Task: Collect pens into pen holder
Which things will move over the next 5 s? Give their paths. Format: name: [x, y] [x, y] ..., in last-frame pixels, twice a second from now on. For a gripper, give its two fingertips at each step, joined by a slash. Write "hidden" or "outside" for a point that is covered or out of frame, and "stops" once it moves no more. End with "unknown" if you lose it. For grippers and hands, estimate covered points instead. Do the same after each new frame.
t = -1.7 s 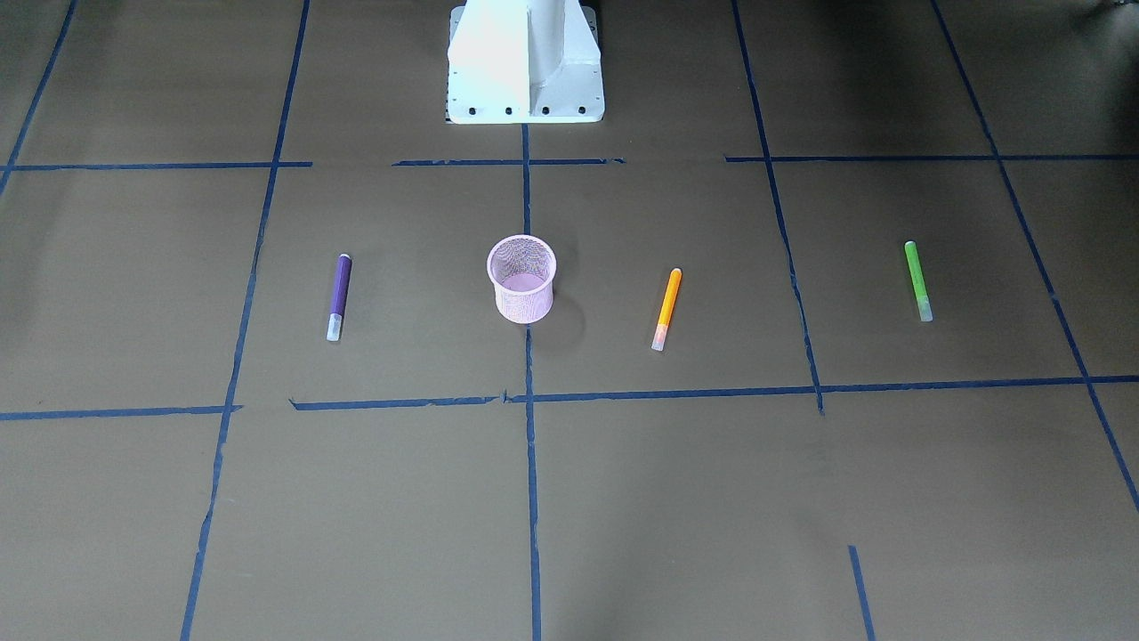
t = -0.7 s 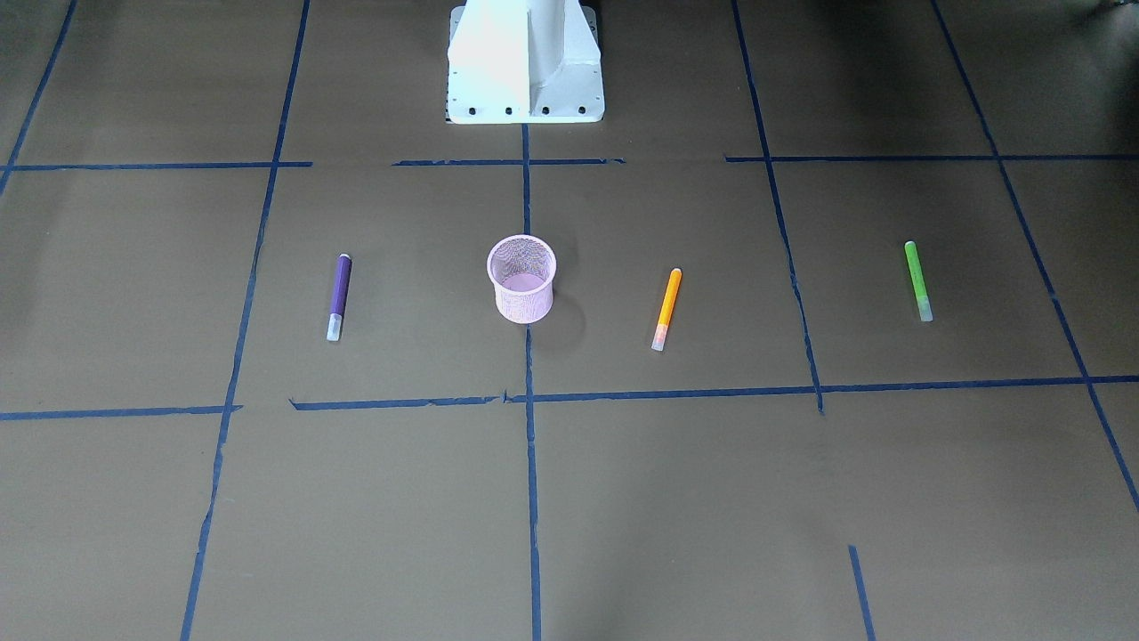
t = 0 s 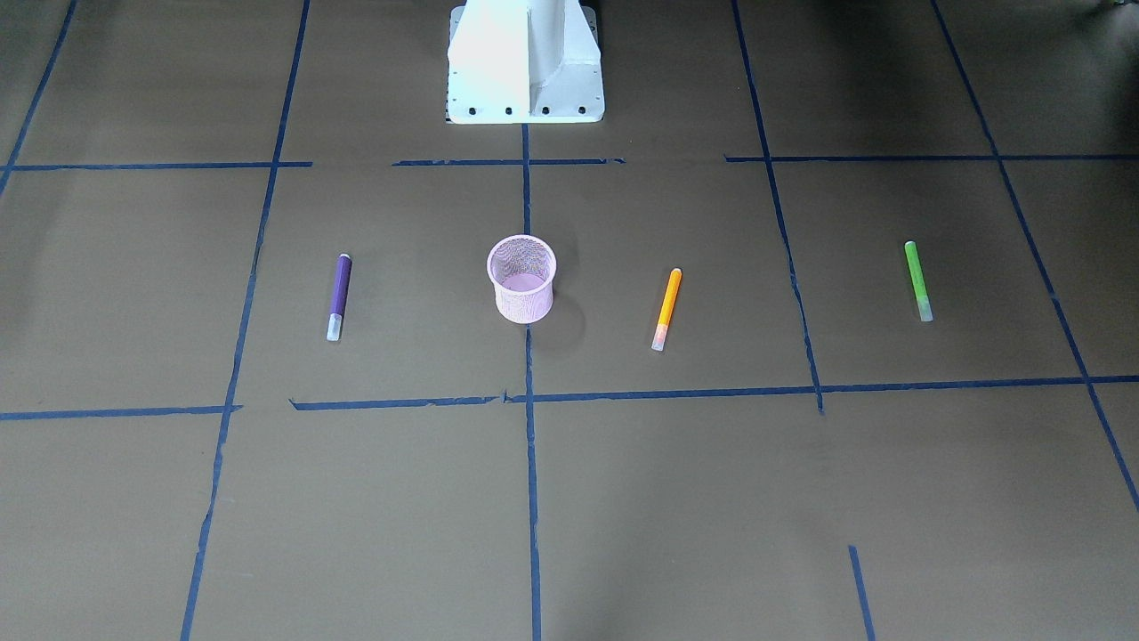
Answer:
robot's left gripper: outside outside outside [1060, 311]/[992, 286] [1011, 308]/[945, 288] [1002, 276]/[941, 270] [953, 279]/[894, 279] [943, 295]/[886, 292] [939, 303]/[885, 299] [935, 295]/[883, 291] [952, 295]/[899, 290]

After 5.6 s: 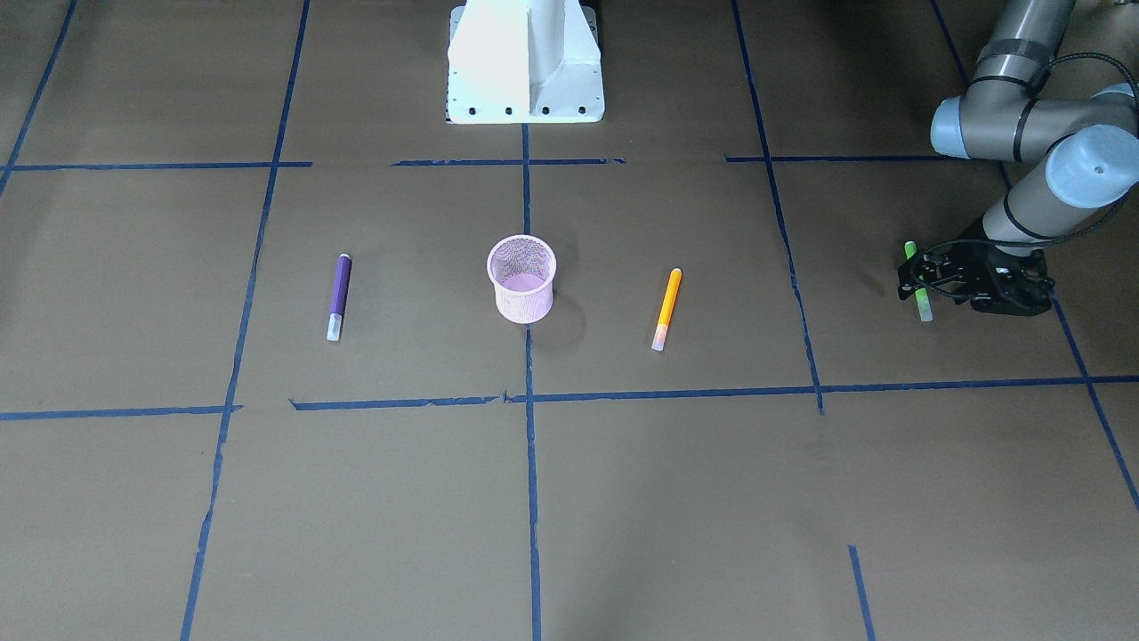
green pen: [918, 281] [918, 281] [918, 281] [918, 281] [918, 281] [914, 281] [881, 277] [773, 266] [665, 256] [576, 249] [549, 254]
robot's left gripper: [952, 299]/[901, 295] [955, 303]/[904, 299] [951, 303]/[901, 298] [938, 300]/[895, 296] [933, 298]/[901, 295] [922, 297]/[912, 296] [902, 300]/[892, 298] [830, 342]/[817, 337] [665, 312]/[652, 305] [564, 248]/[552, 238] [534, 254]/[523, 246]

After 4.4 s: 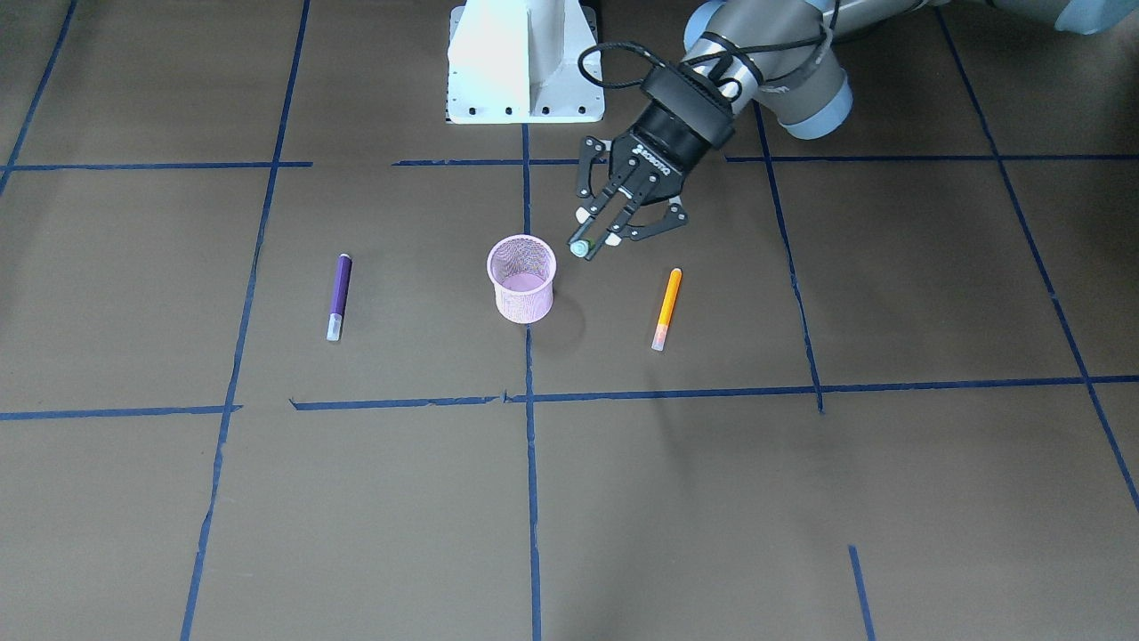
green pen: [582, 247] [556, 253] [529, 258] [521, 268] [523, 278] stops
robot's left gripper: [582, 257]/[570, 247] [536, 248]/[524, 239] [527, 267]/[516, 259] [515, 270]/[502, 262] [528, 267]/[478, 227] [539, 272]/[483, 225] [631, 311]/[568, 268] [710, 324]/[646, 283] stops

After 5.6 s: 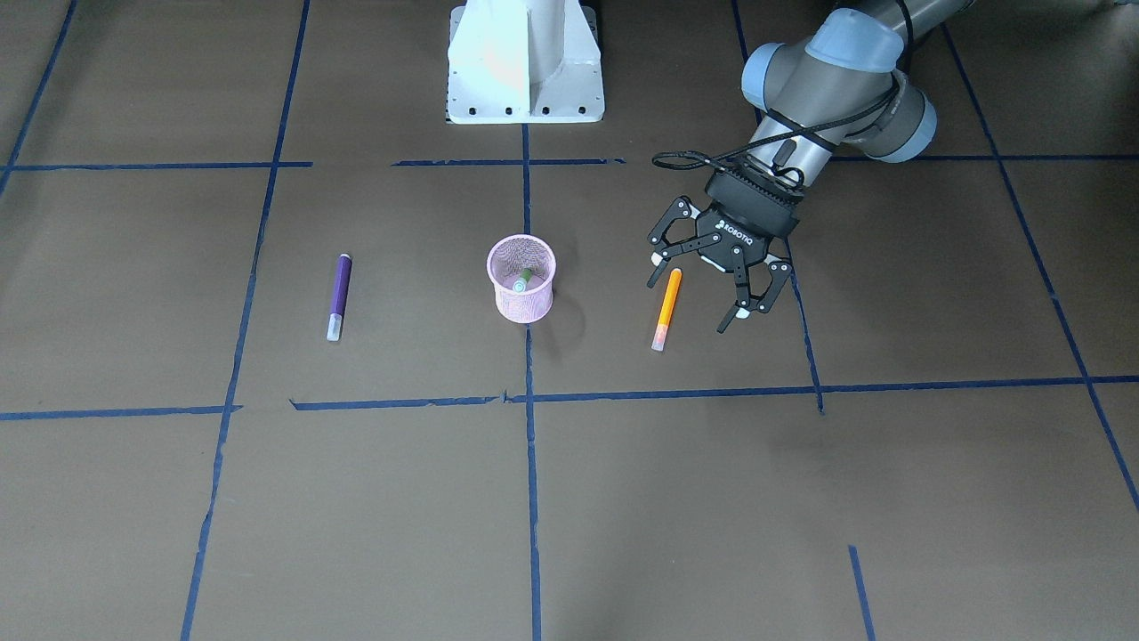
yellow pen: hidden hidden hidden hidden [237, 303] [301, 293] [407, 276] [513, 260] [524, 268] [526, 276] [523, 277]
robot's left gripper: [717, 329]/[653, 288] [716, 328]/[652, 286] [720, 331]/[658, 293] [729, 324]/[669, 293] stops
robot's right gripper: outside outside outside outside [135, 317]/[118, 326] [413, 276]/[399, 285] [512, 271]/[498, 279] [533, 259]/[521, 267] [534, 266]/[522, 273] [556, 249]/[514, 274] [560, 234]/[498, 271]

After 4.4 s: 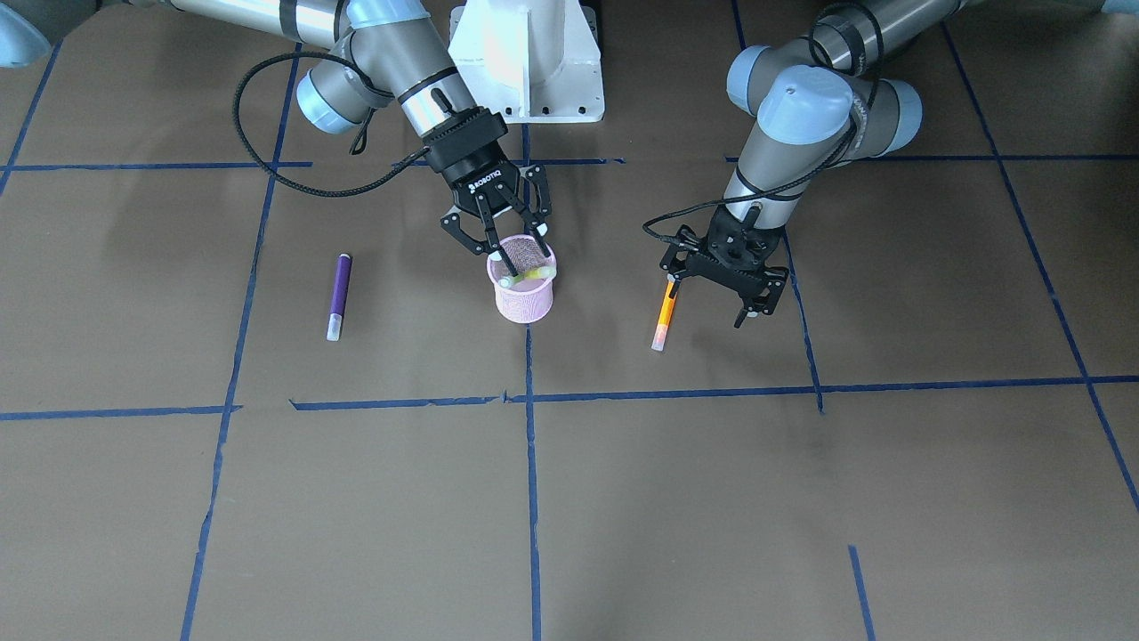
orange pen: [667, 308] [667, 308] [667, 308] [667, 308] [667, 308] [667, 308] [667, 308] [666, 308] [662, 304] [655, 297] [621, 284]
robot's left gripper: [734, 322]/[675, 296] [733, 324]/[675, 297] [721, 326]/[662, 300] [703, 335]/[644, 313] [694, 333]/[640, 314] [682, 331]/[631, 312] [679, 332]/[636, 316] [677, 333]/[640, 320] [665, 329]/[654, 326] [658, 321]/[647, 316] [621, 297]/[608, 289]
robot's right gripper: [549, 255]/[518, 273] [564, 234]/[502, 271] [504, 241]/[435, 269] [409, 255]/[334, 273] [384, 258]/[308, 270] [382, 259]/[305, 270] [382, 259]/[305, 270] [382, 258]/[305, 270] [382, 258]/[306, 268] [377, 253]/[301, 263] [360, 256]/[286, 260]

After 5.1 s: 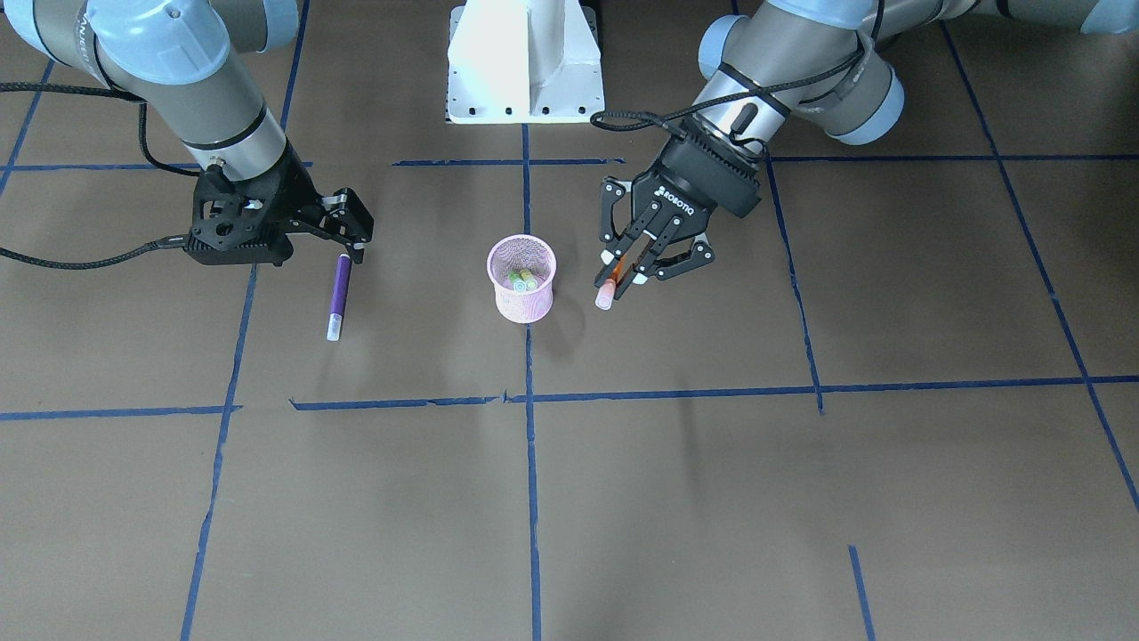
orange pen: [614, 281] [571, 268] [538, 260] [531, 265] [528, 270] stops
robot's left gripper: [613, 295]/[600, 287] [552, 280]/[542, 270] [541, 273]/[531, 262] [528, 293]/[519, 283] [534, 297]/[510, 273] [536, 285]/[499, 243] [589, 311]/[537, 257] [721, 343]/[659, 290] [782, 355]/[719, 304] [792, 354]/[729, 304] [798, 355]/[736, 305]
robot's right gripper: [358, 256]/[285, 260] [355, 261]/[283, 262] [355, 261]/[284, 262] [353, 264]/[282, 265] [352, 264]/[281, 265] [350, 265]/[279, 265] [345, 274]/[276, 274] [365, 306]/[301, 310] stops

